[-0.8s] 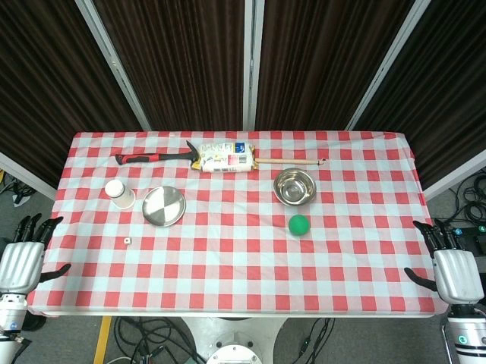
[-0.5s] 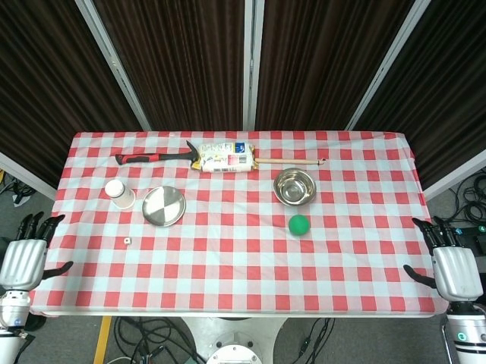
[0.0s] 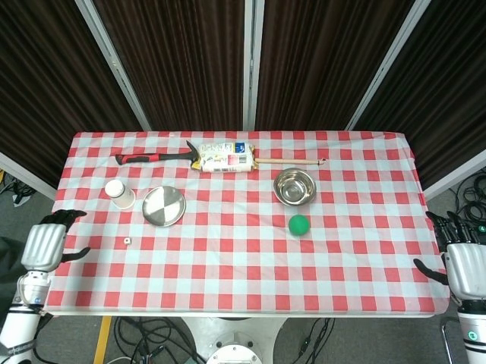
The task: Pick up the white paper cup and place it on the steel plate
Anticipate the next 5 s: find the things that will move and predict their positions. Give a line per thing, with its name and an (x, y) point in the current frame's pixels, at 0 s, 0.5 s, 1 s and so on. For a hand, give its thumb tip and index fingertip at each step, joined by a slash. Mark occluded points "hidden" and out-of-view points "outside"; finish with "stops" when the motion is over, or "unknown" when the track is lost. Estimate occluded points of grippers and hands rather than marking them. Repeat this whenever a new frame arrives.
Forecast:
small white die: (128, 241) (128, 241) (128, 241) (129, 240) (144, 224) (156, 214) (157, 211) (153, 209) stops
white paper cup: (120, 194) (120, 194) (120, 194) (120, 194) (120, 194) (120, 194) (120, 194) (120, 194) (121, 195) (128, 194) (148, 193)
left robot hand: (89, 249)/(86, 214) (119, 244)/(120, 222) (126, 246)/(128, 232) (128, 245)/(129, 235) (143, 229)/(145, 219) (155, 219)/(157, 207) (143, 215)/(142, 196) (117, 208)/(107, 184) (119, 203)/(106, 180) (130, 201)/(121, 180) (149, 201)/(142, 179)

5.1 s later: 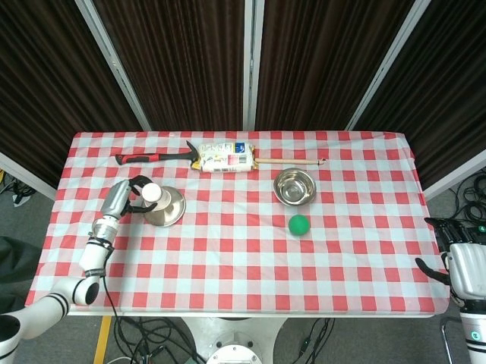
white paper cup: (156, 196) (157, 203) (162, 202) (162, 201) (157, 198) (160, 200) (157, 198) (158, 198) (162, 201) stops
left robot hand: (156, 204)/(151, 181) (157, 211)/(153, 189) (162, 209)/(156, 187) (163, 208)/(158, 186) (157, 205)/(152, 183) (160, 207)/(154, 185) (158, 204)/(151, 184) (159, 204)/(152, 184) (164, 208)/(158, 187) (168, 214)/(163, 192) (168, 213)/(162, 191)

